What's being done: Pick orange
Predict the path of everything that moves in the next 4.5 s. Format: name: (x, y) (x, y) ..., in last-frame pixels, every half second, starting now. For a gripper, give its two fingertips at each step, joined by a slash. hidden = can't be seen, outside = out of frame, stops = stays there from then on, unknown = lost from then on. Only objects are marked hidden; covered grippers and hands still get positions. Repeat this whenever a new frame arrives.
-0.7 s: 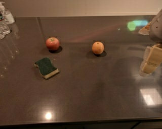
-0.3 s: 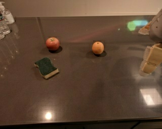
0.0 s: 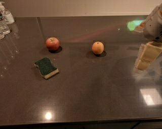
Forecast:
orange: (98, 48) (98, 48) (98, 48) (98, 48) (98, 48) (98, 48) (98, 48) (98, 46) (99, 37) (100, 29)
robot gripper: (138, 71)/(135, 31) (125, 64)/(127, 29) (116, 59)/(120, 29) (109, 56)/(113, 31) (103, 56)/(107, 33) (98, 57)/(102, 37) (97, 55)/(99, 41) (97, 51)/(99, 41) (98, 42)/(100, 31) (99, 35)/(100, 23)

